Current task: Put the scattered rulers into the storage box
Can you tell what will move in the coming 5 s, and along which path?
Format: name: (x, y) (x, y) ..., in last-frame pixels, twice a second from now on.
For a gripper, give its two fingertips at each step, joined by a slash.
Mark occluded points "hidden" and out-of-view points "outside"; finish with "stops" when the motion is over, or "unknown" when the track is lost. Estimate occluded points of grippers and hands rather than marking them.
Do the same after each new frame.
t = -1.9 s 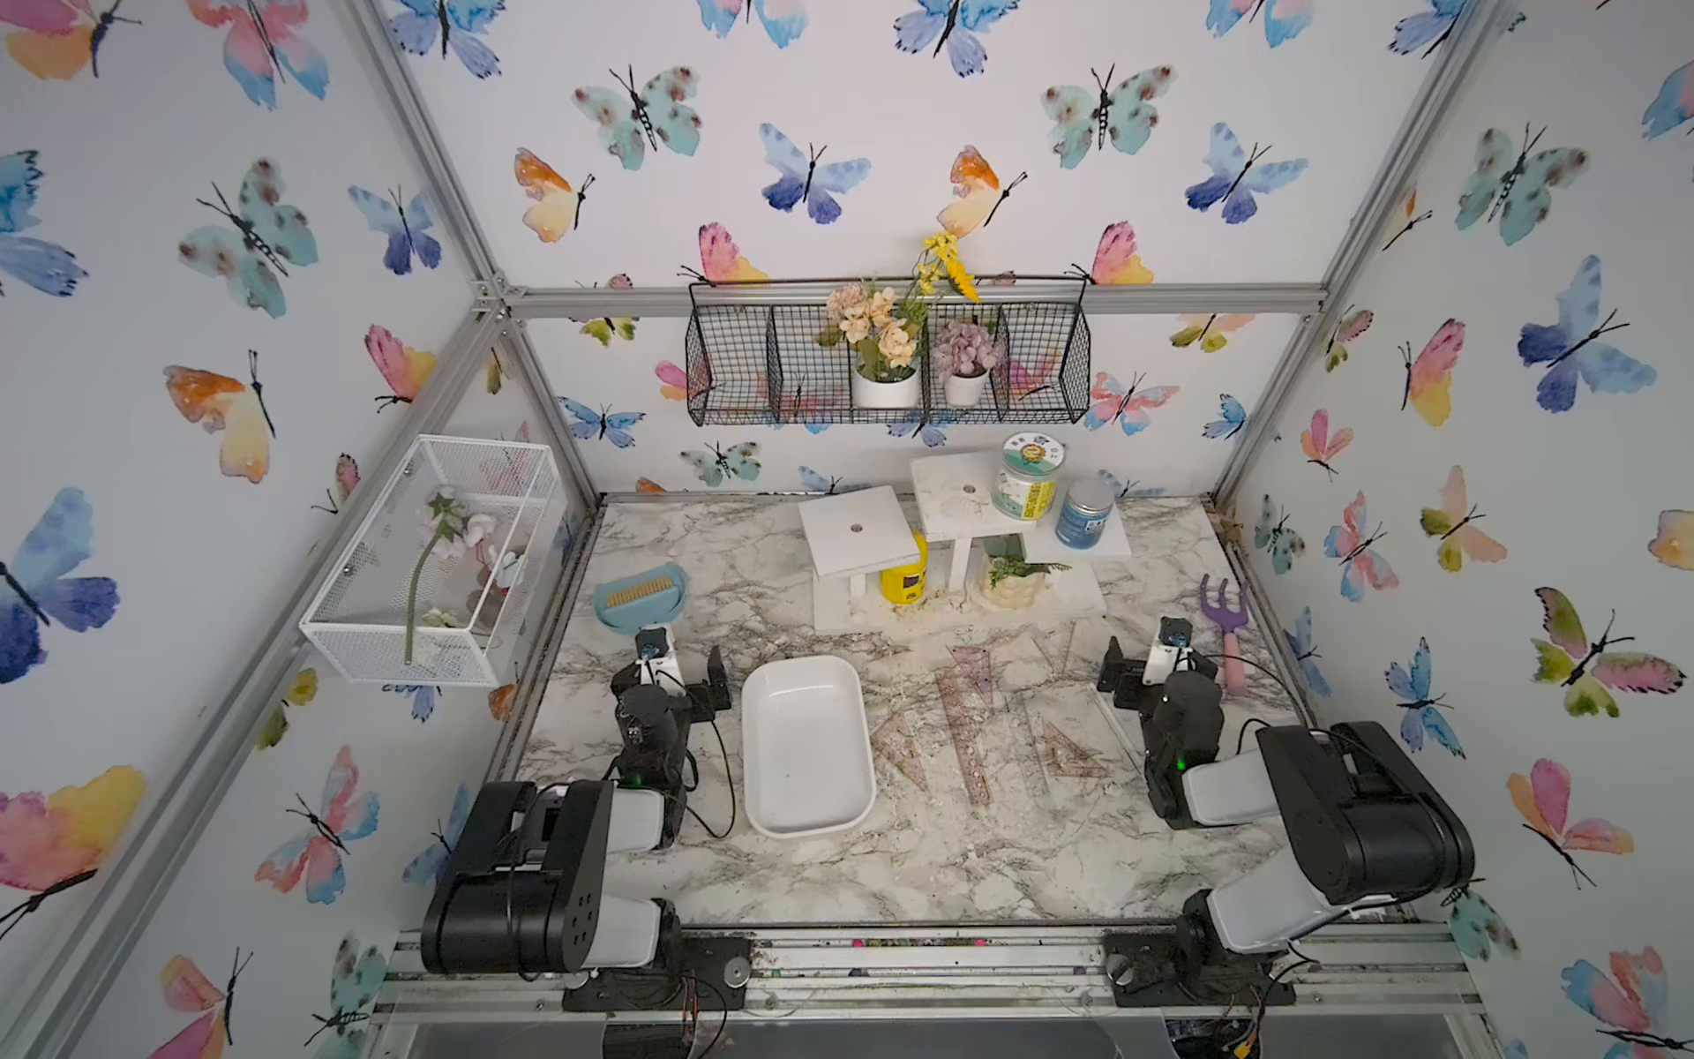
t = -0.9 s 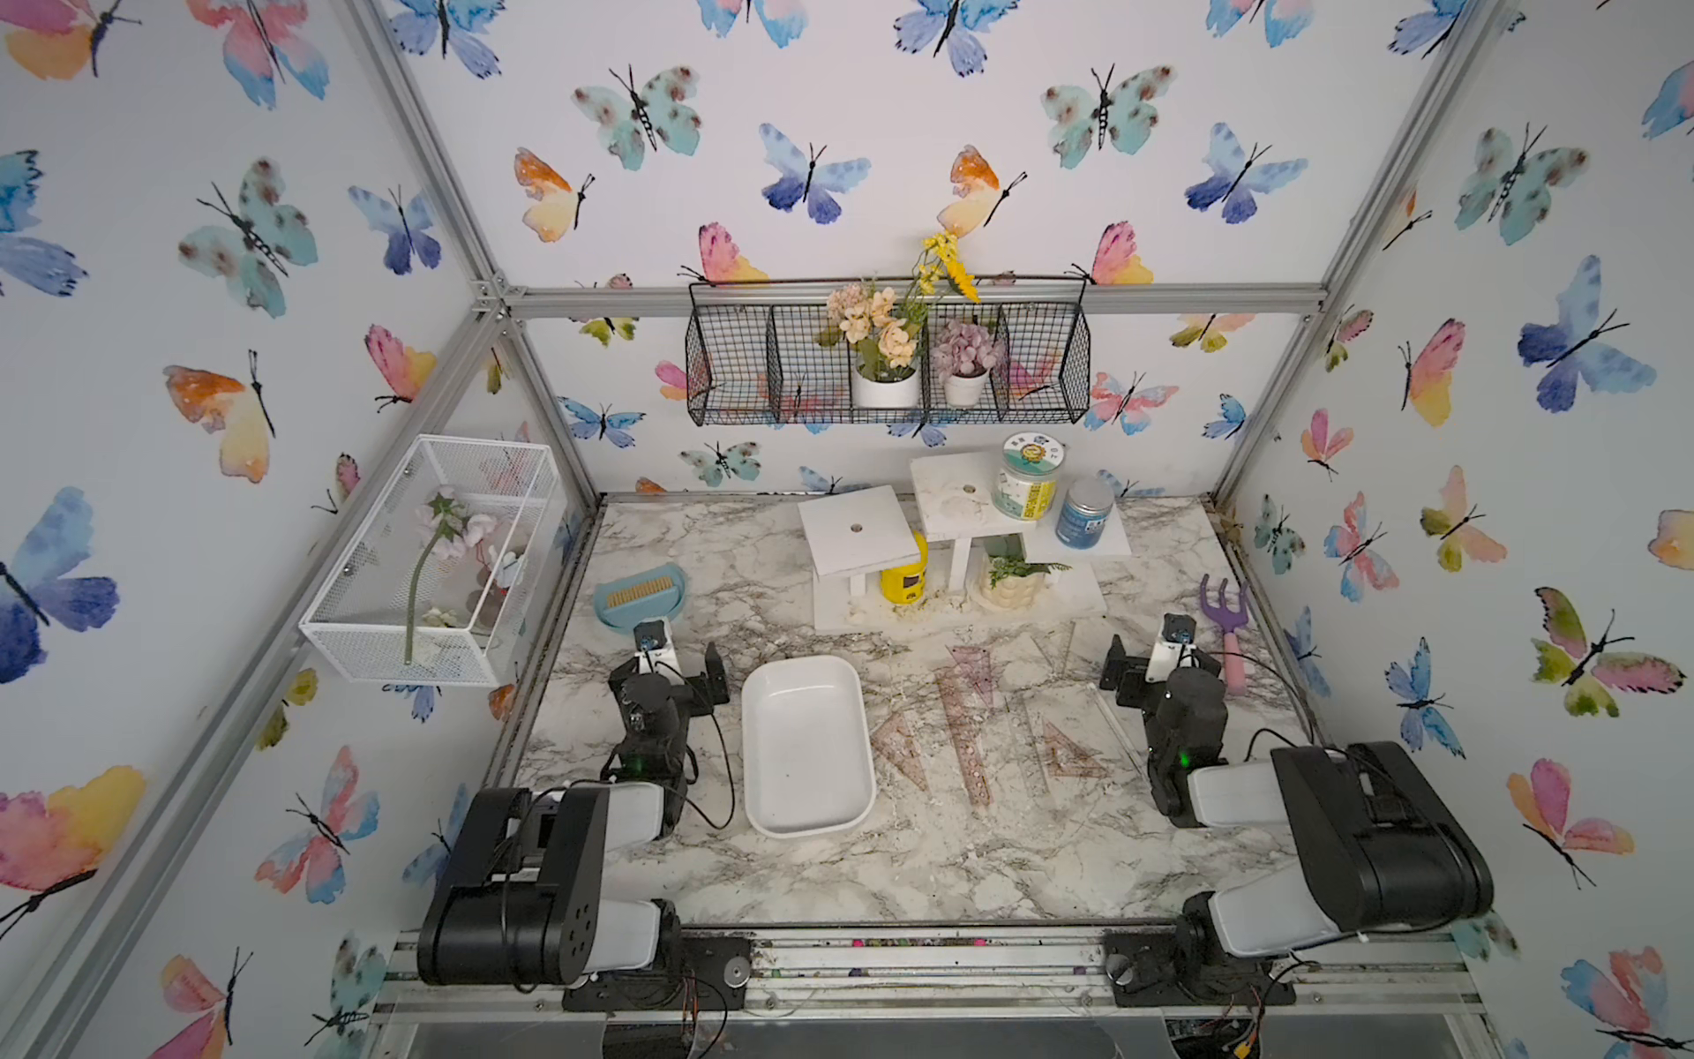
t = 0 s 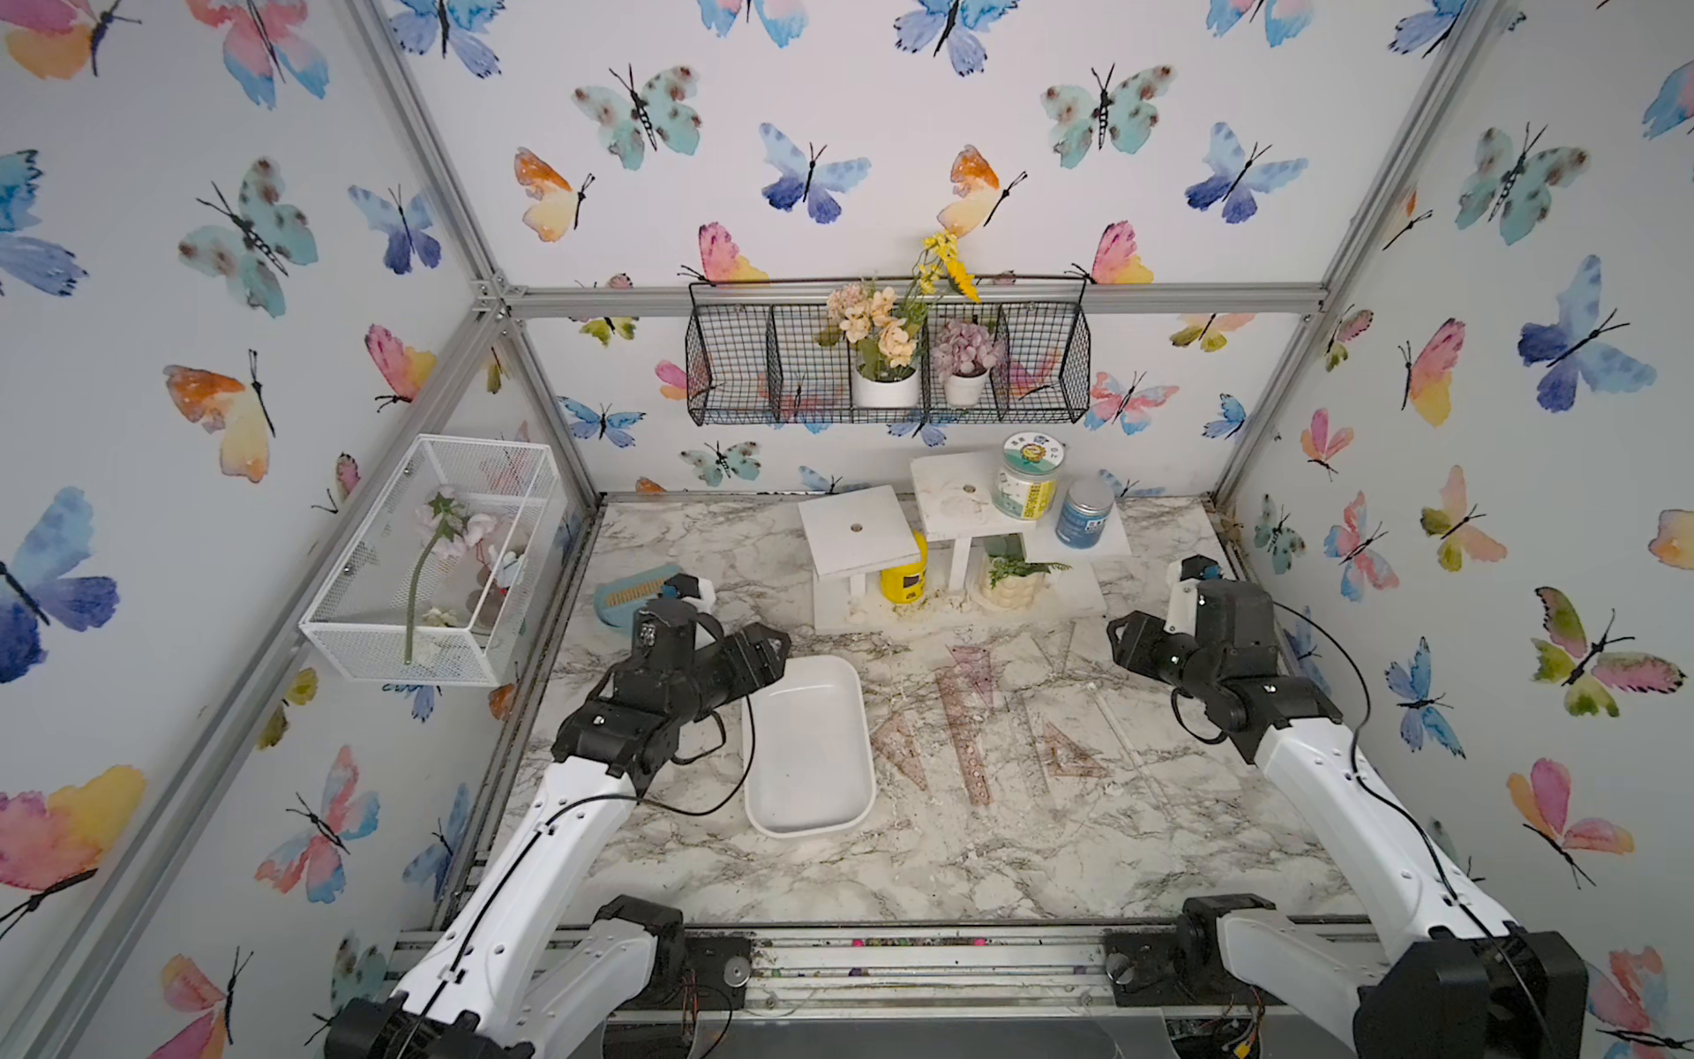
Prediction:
clear straight ruler: (1128, 733) (1128, 733) (1128, 733) (1128, 733) (1121, 734) (1113, 736) (1107, 738) (1109, 739) (1101, 728) (1048, 688) (993, 664)
left gripper: (773, 662)/(789, 641) (883, 732)/(895, 713) (932, 748)/(943, 731) (941, 737)/(951, 721) (945, 736)/(953, 720) (945, 736)/(953, 720) (943, 736)/(951, 722) (940, 736)/(950, 723) (940, 739)/(948, 725) (971, 736)/(974, 725) (954, 707)/(956, 699)
right gripper: (1109, 627)/(1122, 654) (1101, 686)/(1117, 707) (1100, 710)/(1117, 728) (1099, 711)/(1118, 728) (1098, 715)/(1111, 728) (1096, 717)/(1105, 728) (1096, 720)/(1102, 728) (1098, 716)/(1103, 724) (1096, 704)/(1101, 710) (1046, 646)/(1048, 654) (990, 624)/(993, 630)

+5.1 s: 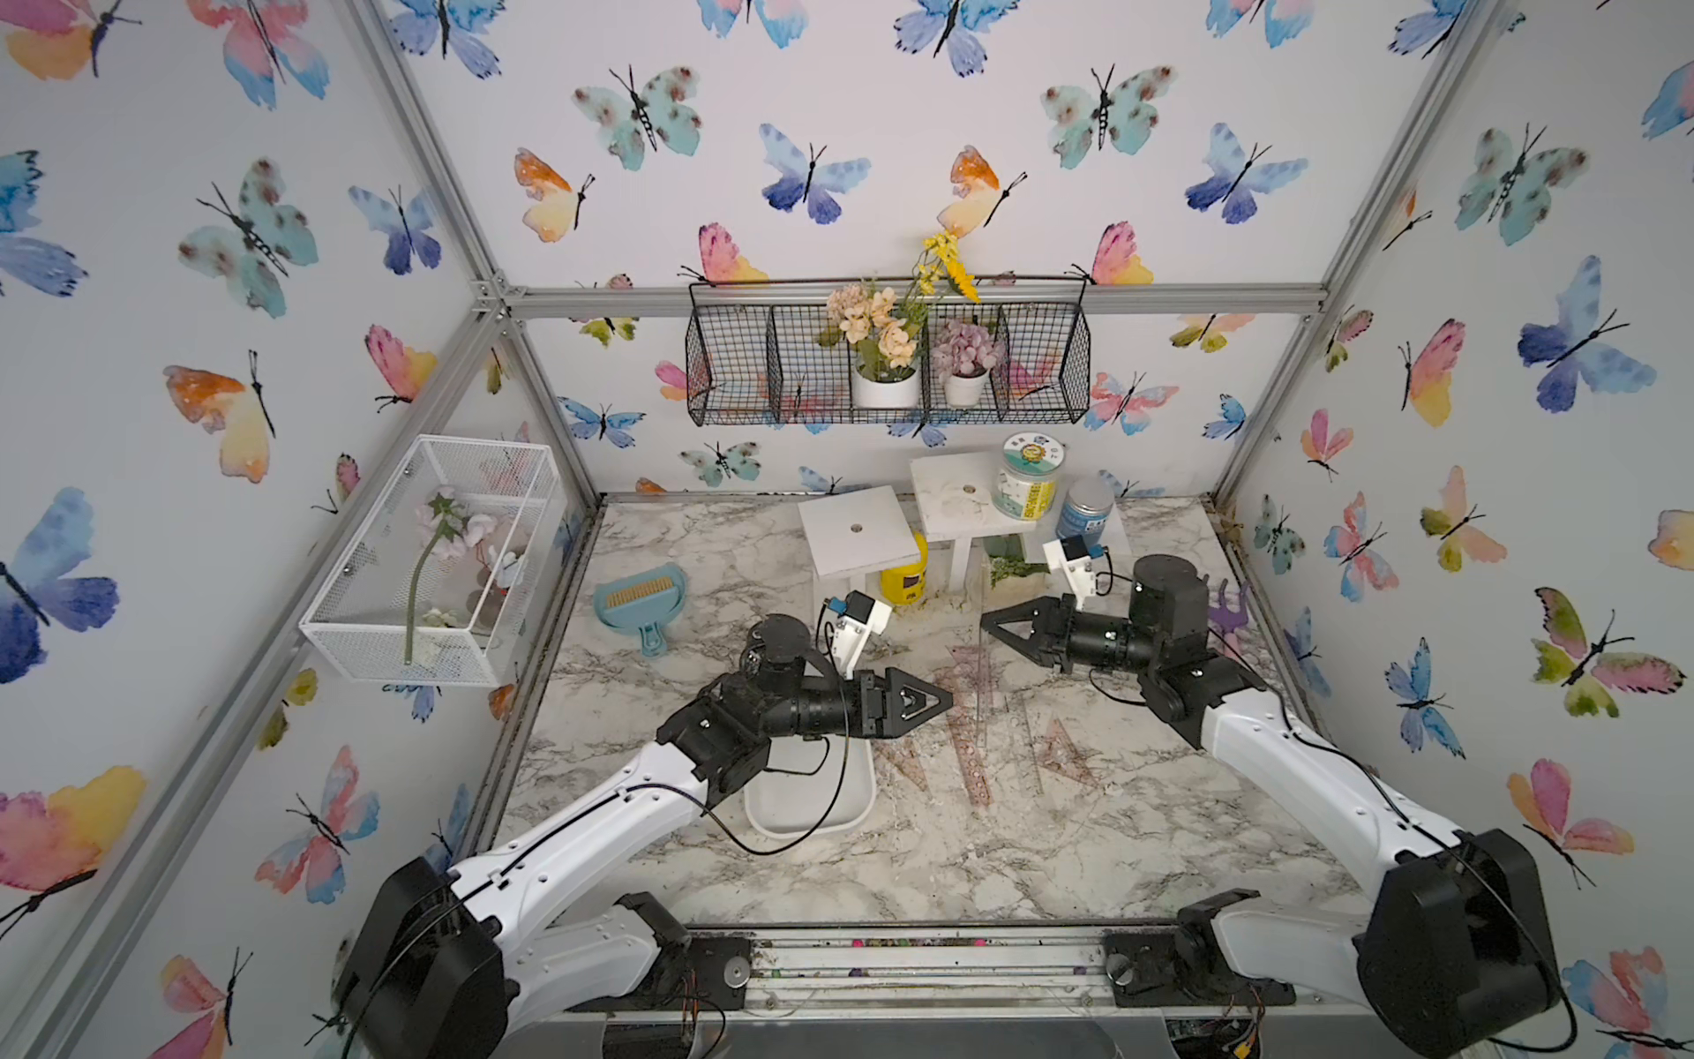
clear straight ruler: (982, 659) (932, 643) (900, 657) (888, 661) (885, 665) (885, 672) (866, 670) (819, 729) (806, 752) (816, 765) (817, 764)
left gripper: (950, 702)/(953, 694) (924, 696)/(926, 688) (916, 696)/(918, 688) (912, 696)/(912, 688) (907, 694)/(907, 688) (901, 694)/(901, 689) (882, 698)/(882, 693) (828, 756)/(831, 749) (809, 774)/(812, 766) (815, 759)/(826, 740) (814, 693)/(828, 669)
right gripper: (979, 620)/(982, 625) (932, 604)/(932, 609) (897, 617)/(900, 622) (885, 617)/(887, 623) (879, 619)/(879, 626) (876, 612)/(876, 626) (876, 588)/(876, 604) (901, 626)/(908, 645) (912, 647)/(920, 665) (899, 672)/(910, 690) (858, 737)/(871, 752)

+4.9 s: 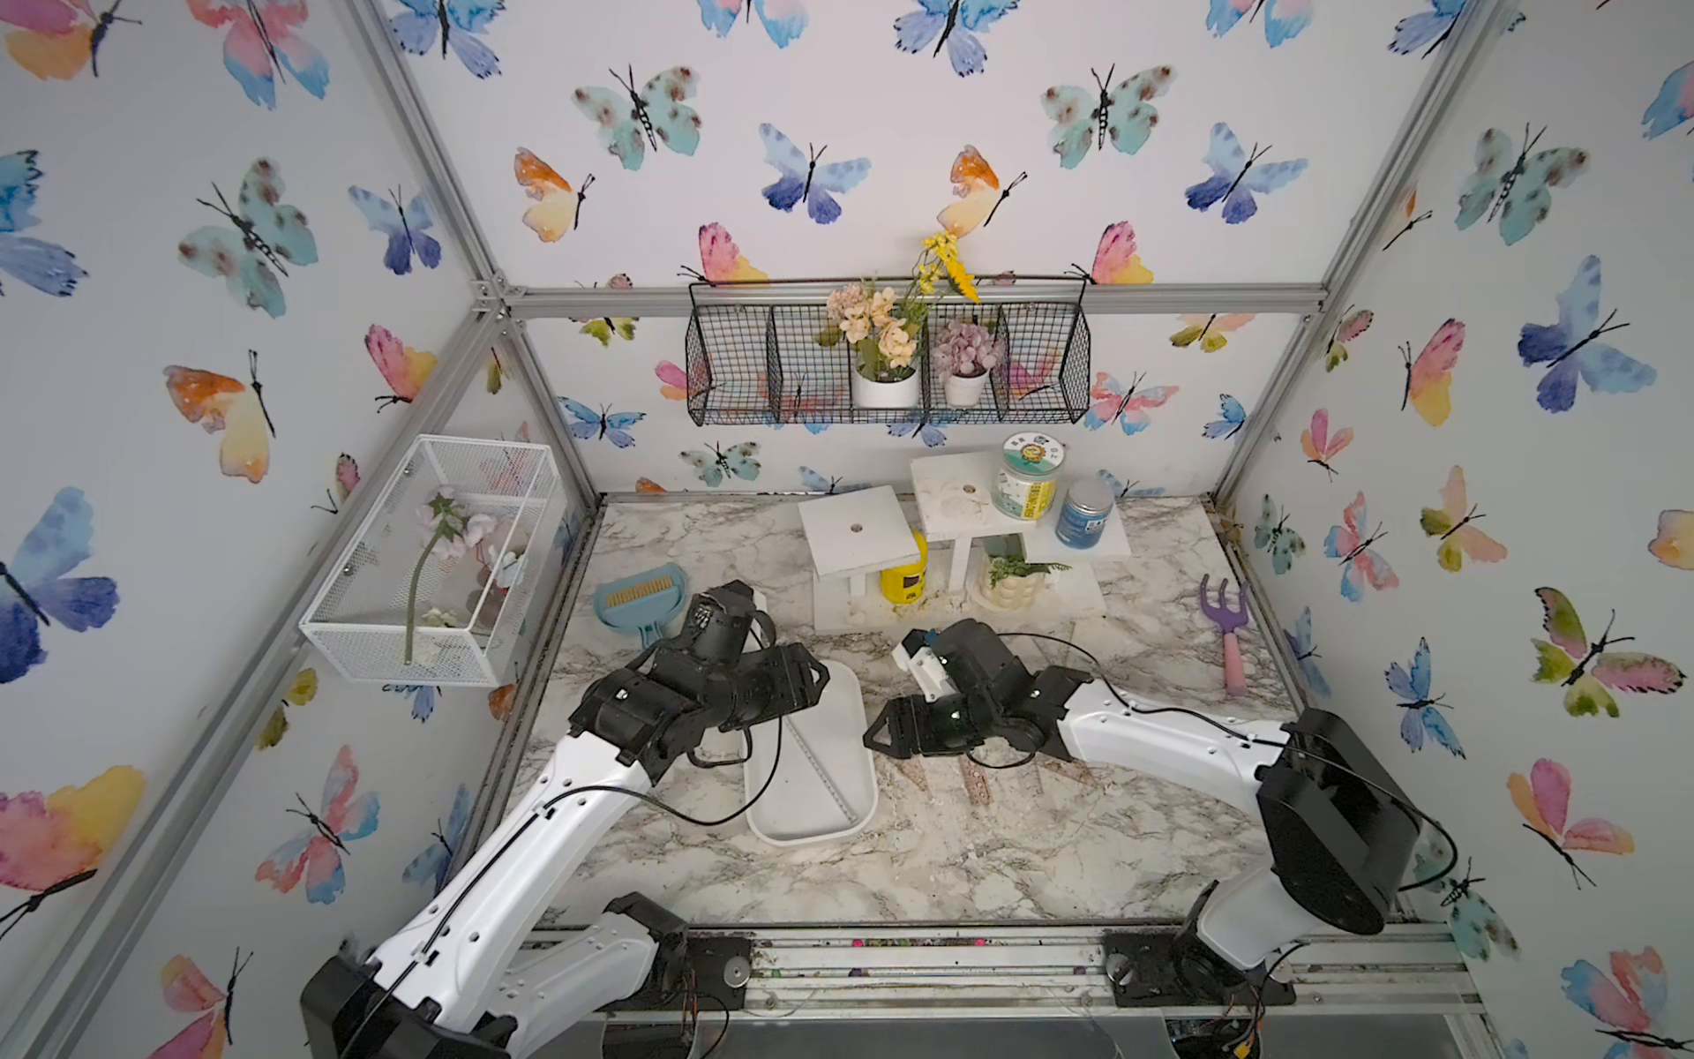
clear straight ruler: (821, 765) (804, 759) (788, 754) (776, 749) (776, 749) (776, 749) (776, 749) (776, 749) (776, 749) hidden hidden
white storage box: (810, 755) (792, 748) (774, 741) stops
left gripper: (815, 694)/(829, 670) (811, 692)/(824, 668) (806, 690)/(819, 666) (803, 689)/(816, 665) (828, 723)/(842, 702) (843, 746)/(854, 727) (840, 748)/(851, 729) (839, 749)/(850, 731) (841, 751)/(851, 734) (852, 760)/(865, 744) (881, 762)/(895, 747)
right gripper: (863, 736)/(876, 752) (838, 739)/(852, 755) (814, 742)/(827, 758) (799, 735)/(812, 752) (849, 730)/(863, 749) (876, 742)/(892, 762) (879, 745)/(892, 765) (881, 749)/(891, 765) (885, 755)/(891, 765) (900, 760)/(905, 768) (926, 760)/(932, 768)

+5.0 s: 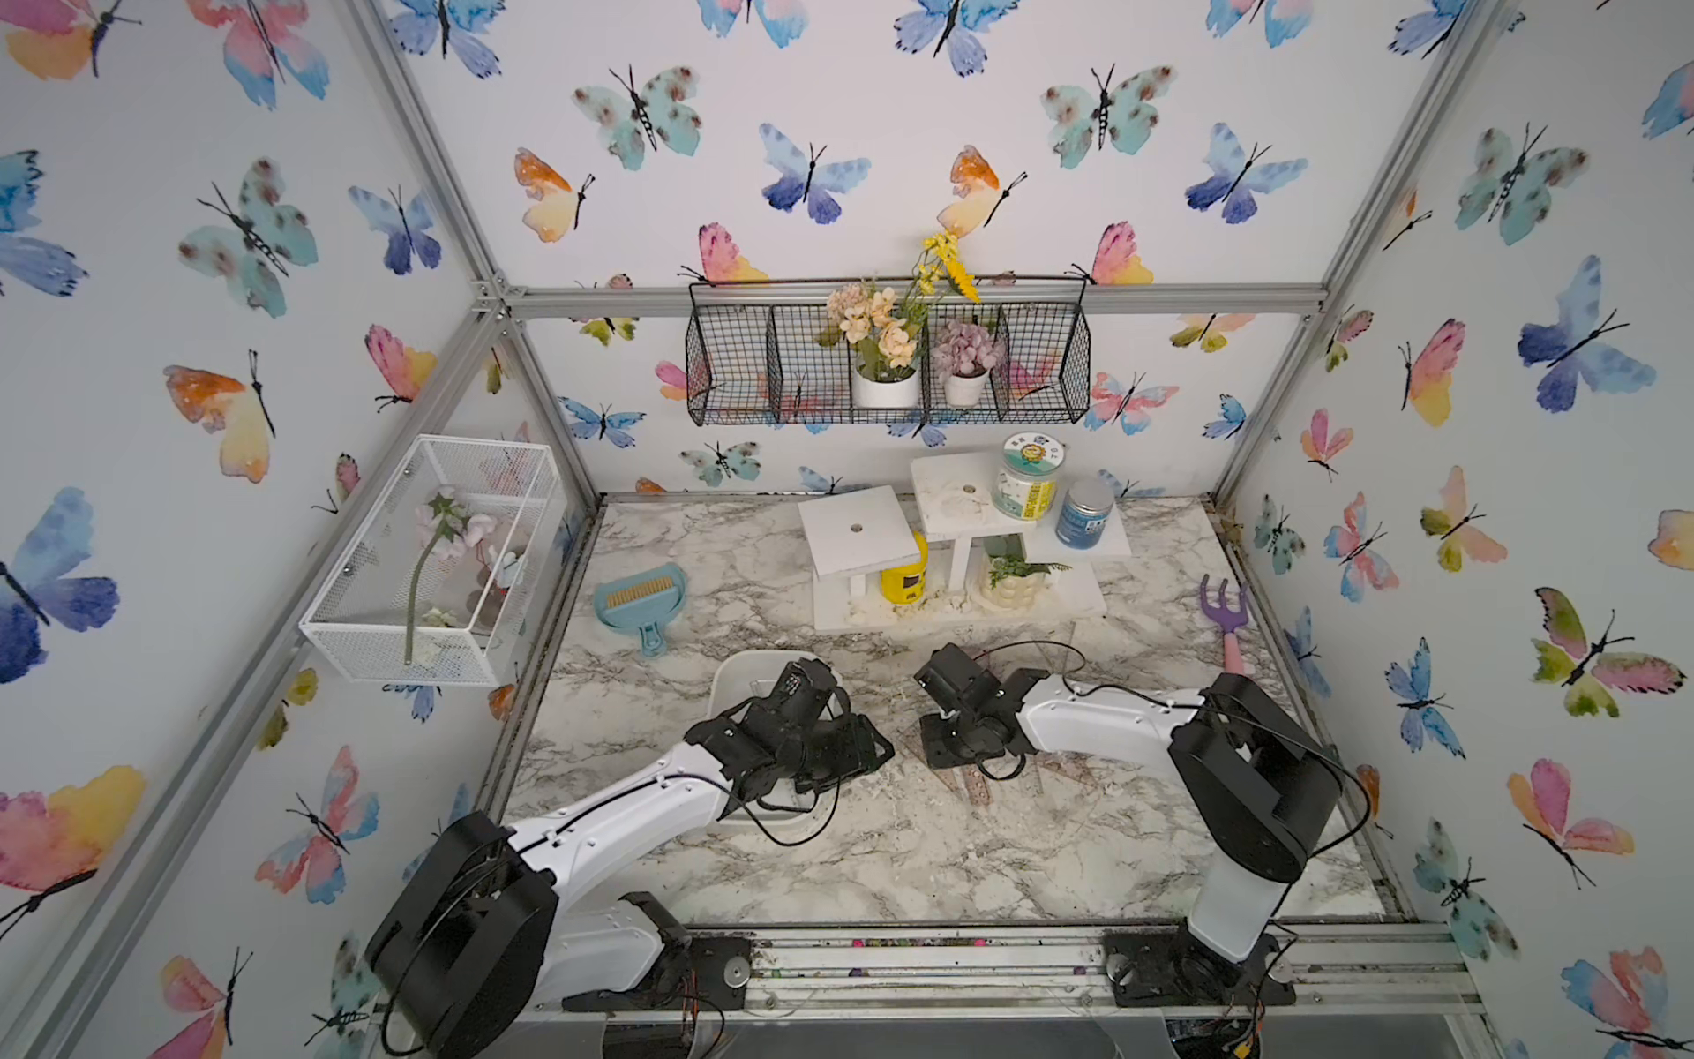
narrow pink triangle ruler: (926, 749) (926, 749) (924, 747) (922, 745) (919, 744) (920, 742) (922, 729) (913, 696) (791, 699) (776, 723) (774, 734)
left gripper: (881, 762)/(895, 747) (889, 760)/(903, 744) (900, 747)/(914, 731) (908, 738)/(918, 724) (911, 736)/(917, 726) (914, 732)/(919, 725) (917, 720)/(922, 712) (911, 680)/(913, 672) (783, 678)/(786, 670) (768, 710)/(770, 702) (768, 712)/(782, 688)
right gripper: (926, 760)/(932, 768) (932, 757)/(937, 765) (934, 755)/(939, 763) (932, 753)/(940, 762) (930, 748)/(940, 762) (931, 745)/(943, 764) (945, 743)/(959, 765) (948, 712)/(963, 736) (934, 702)/(953, 728) (929, 710)/(948, 733) (941, 721)/(959, 744)

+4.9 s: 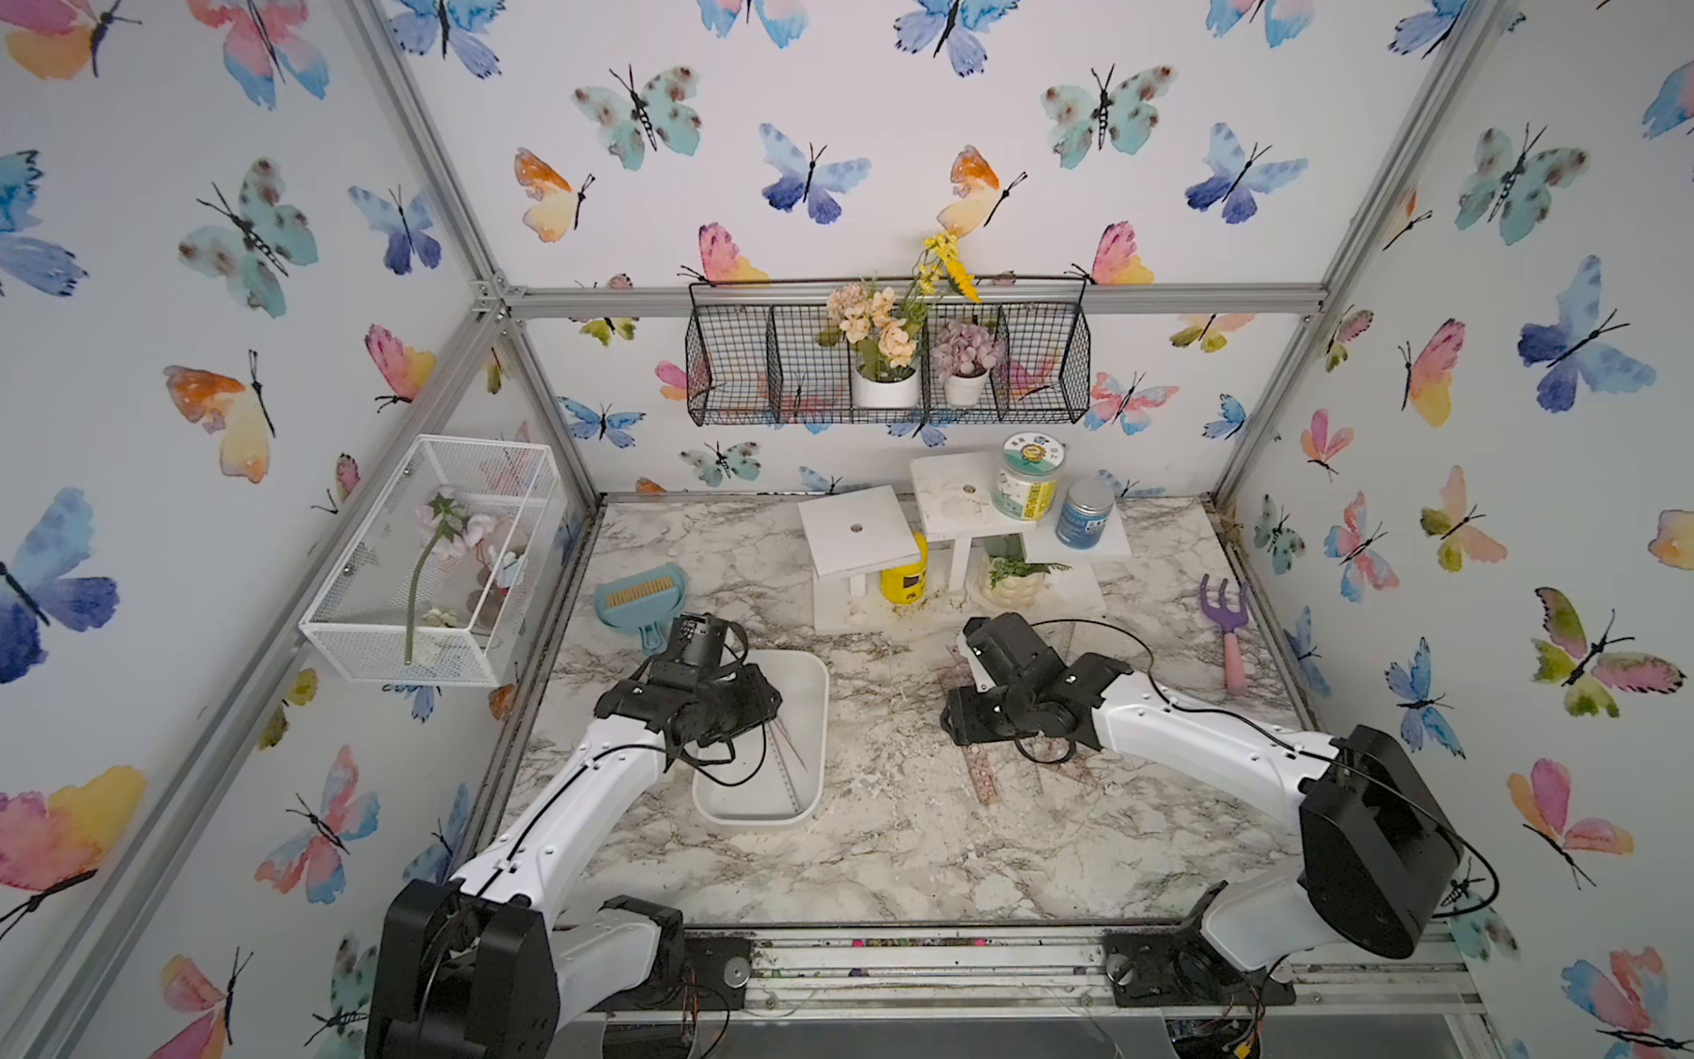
left gripper: (768, 717)/(781, 694) (770, 689)/(785, 665) (821, 694)/(835, 670) (857, 722)/(870, 700) (863, 729)/(876, 708) (863, 730)/(876, 709) (863, 731)/(876, 710) (872, 734)/(885, 714) (891, 730)/(904, 712) (914, 713)/(926, 696) (936, 695)/(947, 681)

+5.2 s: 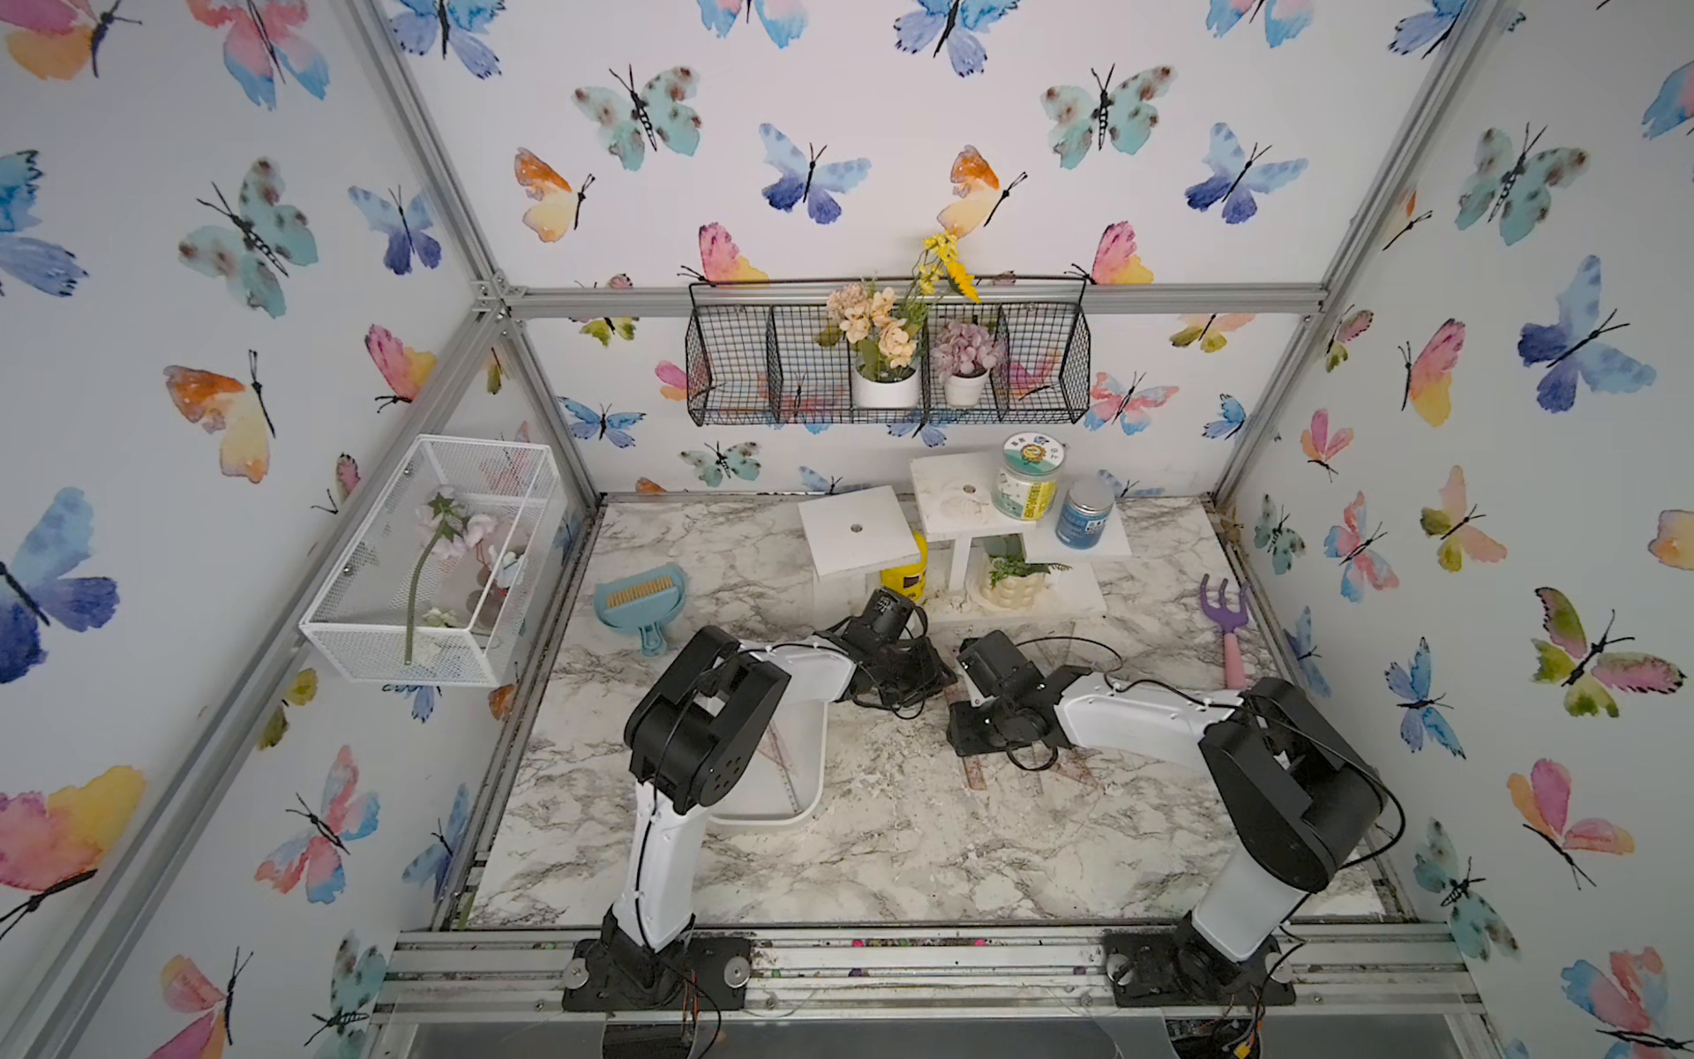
pink straight ruler: (961, 720) (963, 725) (956, 731) (844, 708) (771, 734) (754, 749) stops
left gripper: (945, 688)/(956, 675) (953, 694)/(958, 686) (950, 686)/(956, 678) (836, 656)/(839, 648) (763, 681)/(768, 671) (753, 690)/(769, 668) (776, 679)/(790, 657) (824, 701)/(837, 679) (842, 715)/(855, 696) stops
right gripper: (953, 747)/(958, 755) (956, 741)/(966, 762) (971, 702)/(985, 728) (971, 702)/(985, 728) (966, 702)/(979, 728) (967, 702)/(981, 727) (981, 705)/(993, 730) (983, 702)/(994, 728) (955, 687)/(968, 710) (941, 680)/(954, 701) (937, 678)/(948, 696)

